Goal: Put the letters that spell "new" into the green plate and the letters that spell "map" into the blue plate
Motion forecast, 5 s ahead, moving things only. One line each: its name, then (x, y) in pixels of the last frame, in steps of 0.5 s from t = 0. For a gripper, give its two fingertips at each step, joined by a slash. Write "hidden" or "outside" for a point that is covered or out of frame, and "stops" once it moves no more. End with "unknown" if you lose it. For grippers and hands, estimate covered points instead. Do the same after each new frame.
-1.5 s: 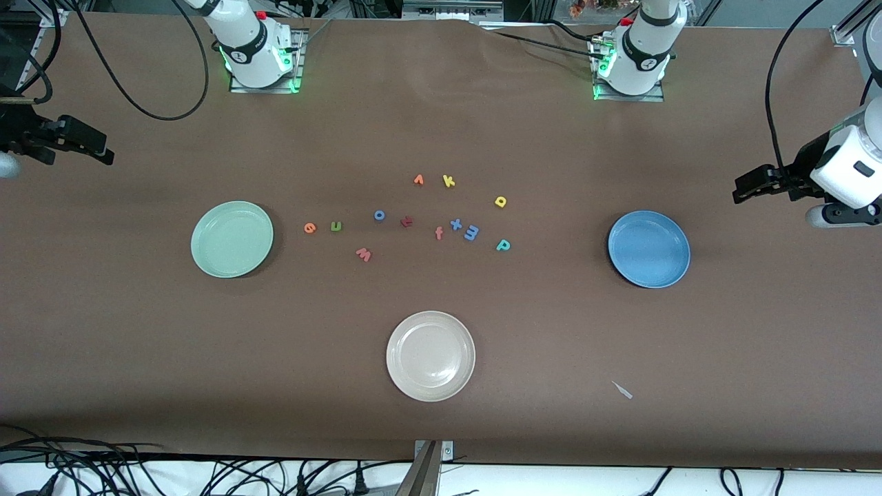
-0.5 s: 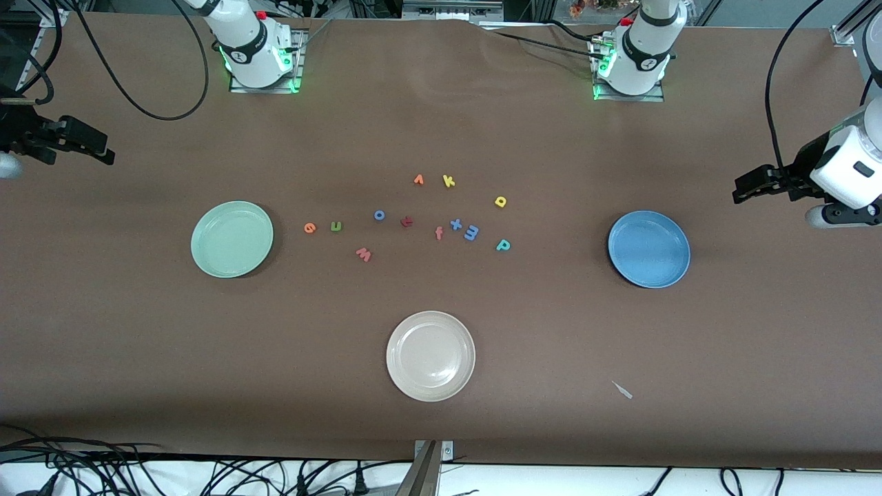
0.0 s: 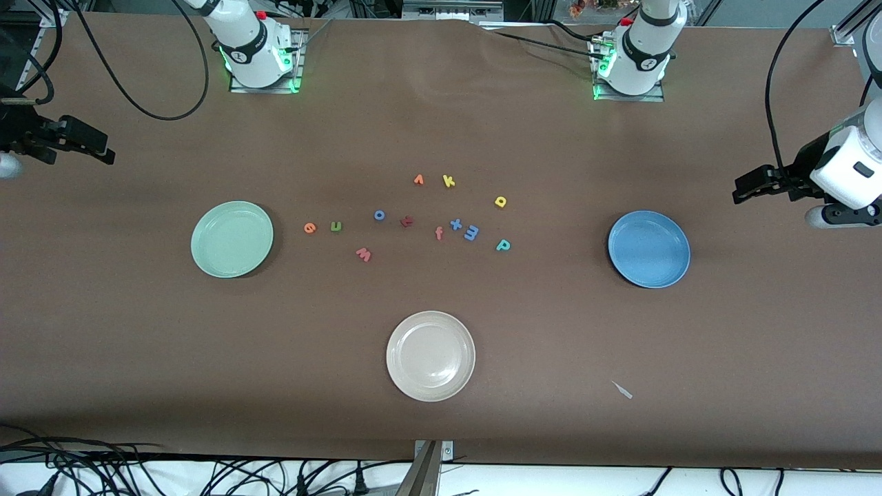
robot's left gripper: (737, 198)/(789, 195) (736, 196)/(789, 193) (738, 194)/(791, 192) (744, 187)/(798, 185) (747, 182)/(802, 182) stops

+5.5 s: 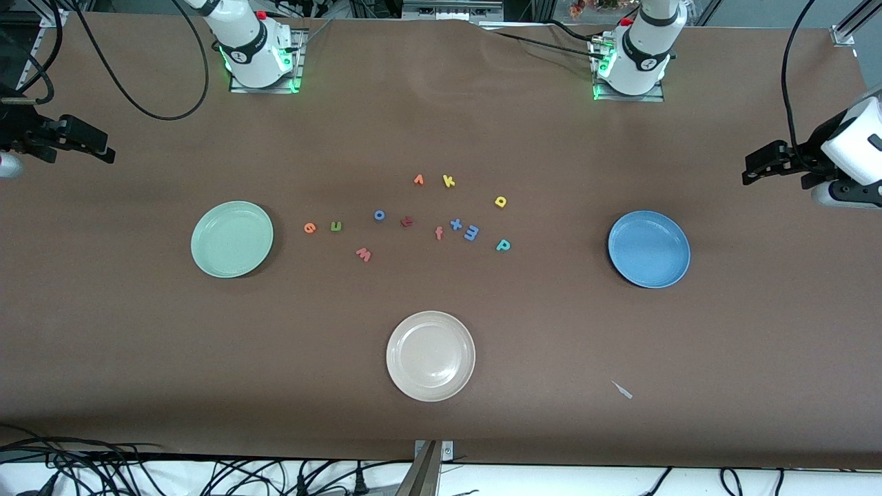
robot's left gripper: (746, 179)/(801, 183) (746, 179)/(801, 183) (746, 179)/(801, 183) (746, 179)/(801, 183) (733, 186)/(784, 190) (647, 218)/(691, 227) (538, 242)/(579, 243) (498, 240)/(535, 240) (487, 241)/(521, 242) (492, 243)/(514, 244) (501, 249)/(511, 249)
robot's right gripper: (57, 158)/(111, 158) (57, 158)/(110, 158) (57, 158)/(110, 158) (79, 159)/(133, 156) (157, 169)/(206, 161) (241, 199)/(280, 184) (275, 227)/(306, 206) (298, 230)/(321, 213) (298, 238)/(319, 221) (305, 235)/(313, 229) (269, 233)/(278, 226)

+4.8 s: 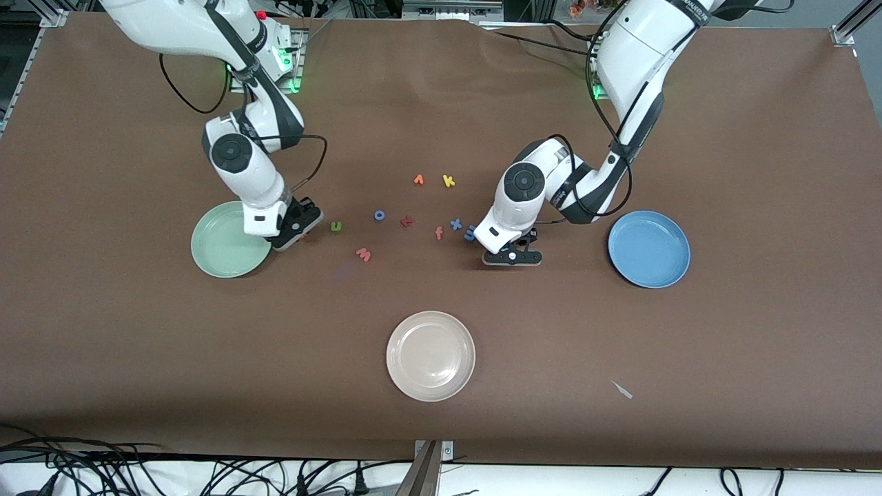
robot's left gripper: (498, 246)/(508, 246) (525, 253)/(536, 253) (602, 241)/(613, 244) (630, 239)/(642, 245) (602, 227)/(638, 238) (519, 209)/(555, 212) (494, 197)/(527, 197) (487, 204)/(517, 202) (490, 200)/(508, 198) (496, 203)/(507, 202) (512, 206)/(524, 205)
robot's right gripper: (295, 239)/(303, 232) (246, 227)/(258, 219) (254, 223)/(289, 208) (307, 211)/(339, 210) (323, 218)/(345, 218) (327, 221)/(347, 221) (330, 225)/(347, 224) (332, 227)/(341, 226) (308, 227)/(317, 227) (244, 238)/(255, 236) (235, 241)/(245, 238)

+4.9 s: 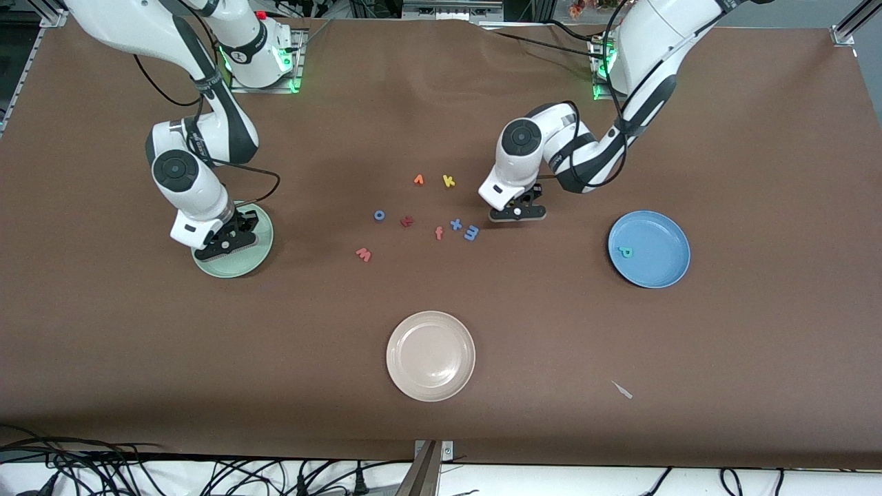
pink letter w: (364, 255) (364, 255) (364, 255) (364, 255) hidden hidden hidden hidden hidden hidden (230, 243)
robot's left gripper: (507, 205)/(518, 204) (578, 228)/(591, 229) (635, 240)/(648, 246) (603, 239)/(637, 246) (524, 247)/(557, 233) (479, 239)/(499, 212) (470, 246)/(485, 217) (465, 245)/(481, 217) (461, 243)/(476, 216) (462, 241)/(471, 225) (463, 240)/(470, 229)
robot's right gripper: (234, 241)/(243, 238) (226, 245)/(252, 236) (258, 246)/(293, 229) (309, 253)/(339, 232) (341, 258)/(366, 238) (352, 260)/(372, 243) (358, 258)/(373, 244) (358, 256)/(365, 249) (296, 258)/(305, 251) (244, 256)/(253, 249) (222, 245)/(231, 239)

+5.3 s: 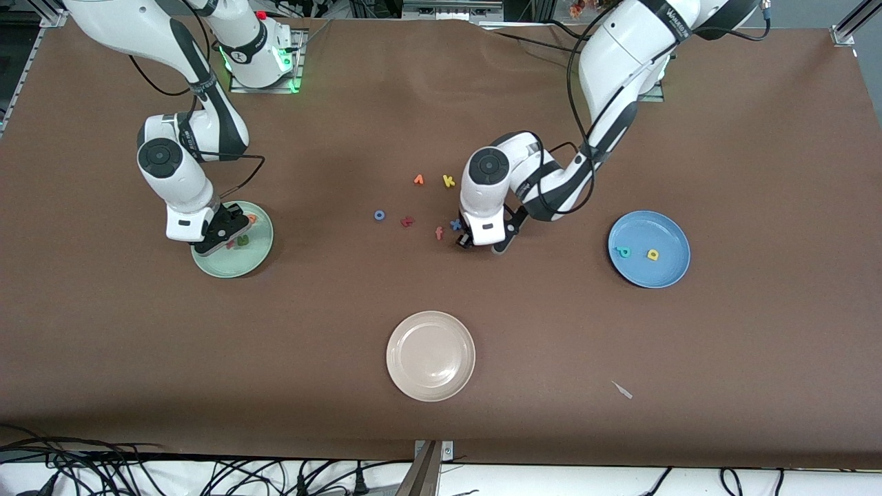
robot's left gripper: (469, 242)/(477, 230) (532, 248)/(545, 240) (616, 243)/(633, 242) (641, 239)/(671, 245) (665, 244)/(706, 248) (724, 234)/(767, 228) (743, 171)/(795, 166) (726, 183)/(779, 181) (719, 184)/(772, 183) (725, 191)/(777, 188) (726, 191)/(779, 188)
robot's right gripper: (221, 244)/(230, 238) (212, 241)/(227, 231) (200, 233)/(228, 220) (197, 205)/(231, 197) (132, 172)/(183, 163) (66, 159)/(118, 157) (46, 159)/(101, 159) (52, 148)/(106, 151) (56, 148)/(111, 151) (54, 150)/(108, 152) (45, 149)/(99, 154)

